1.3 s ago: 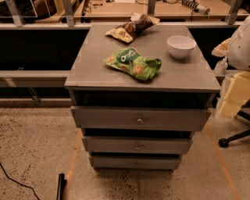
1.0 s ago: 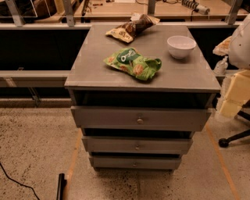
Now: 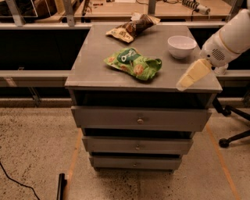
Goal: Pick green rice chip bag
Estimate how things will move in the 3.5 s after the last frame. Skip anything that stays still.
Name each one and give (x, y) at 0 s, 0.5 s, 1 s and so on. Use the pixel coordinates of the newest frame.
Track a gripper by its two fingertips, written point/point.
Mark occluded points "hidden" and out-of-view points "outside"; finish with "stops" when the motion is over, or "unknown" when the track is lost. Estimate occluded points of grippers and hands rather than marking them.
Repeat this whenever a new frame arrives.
green rice chip bag: (133, 64) (133, 64) (133, 64) (133, 64) (133, 64) (134, 63) (135, 59) (137, 51)
robot gripper: (180, 88)/(180, 79) (164, 82)/(166, 74) (151, 75)/(154, 67) (139, 68)/(142, 60) (130, 69)/(134, 60) (126, 70)/(131, 61) (131, 65)/(134, 59) (136, 56)/(137, 53)

